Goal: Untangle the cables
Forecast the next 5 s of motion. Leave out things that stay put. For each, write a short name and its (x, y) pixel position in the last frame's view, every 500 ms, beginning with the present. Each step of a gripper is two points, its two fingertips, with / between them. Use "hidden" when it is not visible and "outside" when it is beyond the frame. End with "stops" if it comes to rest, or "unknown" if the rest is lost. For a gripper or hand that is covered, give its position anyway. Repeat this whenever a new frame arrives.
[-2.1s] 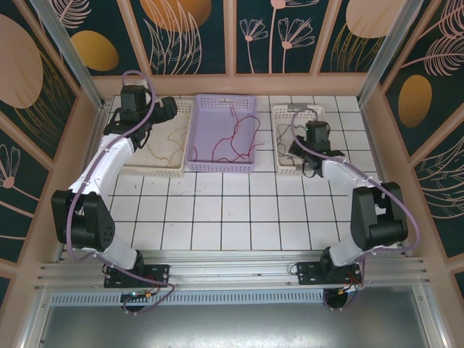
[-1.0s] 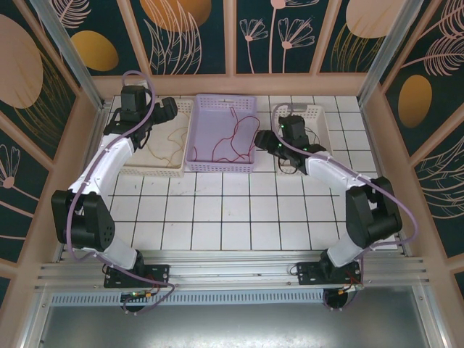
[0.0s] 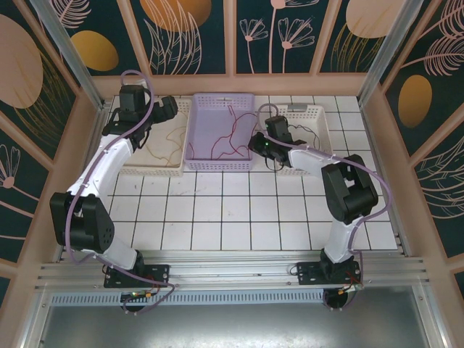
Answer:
robot's right gripper: (251, 144)/(253, 145) (250, 142)/(250, 142) (248, 140)/(253, 142) (251, 141)/(251, 142) (254, 133)/(254, 133) (256, 138)/(264, 141) (253, 133)/(260, 138) (253, 137)/(258, 141) (254, 135)/(259, 140) (252, 137)/(257, 142) (255, 135)/(255, 135)

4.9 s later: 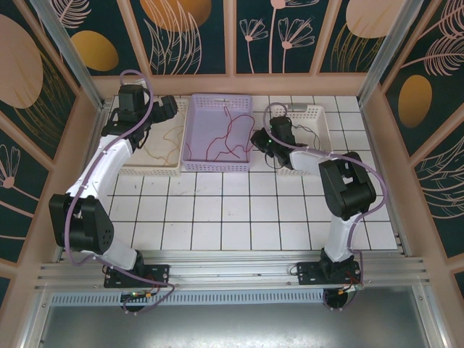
kinked red cable: (223, 152) (215, 147) (206, 149) (212, 146) (215, 140) (218, 135) stops
robot's left gripper: (145, 109)/(169, 102) (145, 109)/(169, 102) (145, 109)/(170, 102) (146, 109)/(170, 102) (146, 109)/(171, 102) (146, 109)/(171, 102) (146, 109)/(171, 102) (146, 109)/(171, 102) (145, 110)/(169, 104) (128, 135)/(153, 126) (130, 119)/(154, 108)
robot's right gripper: (254, 138)/(254, 138) (244, 120)/(244, 120) (224, 122)/(224, 122) (213, 126)/(227, 126) (253, 115)/(267, 116) (245, 125)/(255, 126) (246, 123)/(252, 123) (238, 121)/(245, 121) (249, 100)/(267, 100) (309, 130)/(334, 139) (299, 134)/(323, 141)

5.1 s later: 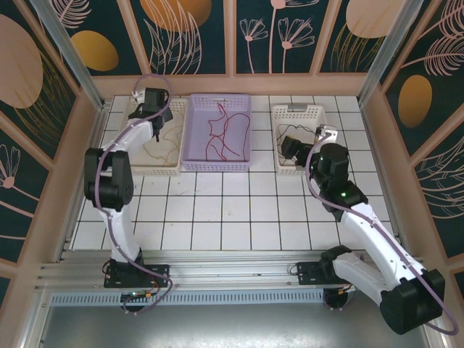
yellow cable: (152, 141) (152, 141) (150, 141) (150, 141) (150, 141) (149, 140) (145, 140) (143, 141) (144, 145) (138, 142) (137, 142)
robot's left gripper: (138, 119)/(159, 111) (135, 123)/(155, 115) (138, 119)/(152, 113) (141, 122)/(149, 119) (133, 132)/(148, 125) (137, 119)/(147, 115) (139, 128)/(139, 128) (141, 134)/(141, 134) (144, 145)/(155, 140) (132, 122)/(154, 110) (114, 155)/(140, 145)
robot's right gripper: (289, 137)/(314, 141) (278, 143)/(304, 143) (273, 146)/(298, 145) (271, 148)/(295, 146) (264, 152)/(287, 150) (259, 154)/(282, 150) (258, 154)/(280, 151) (254, 156)/(276, 152) (255, 154)/(279, 150) (271, 140)/(297, 139) (325, 153)/(349, 165)

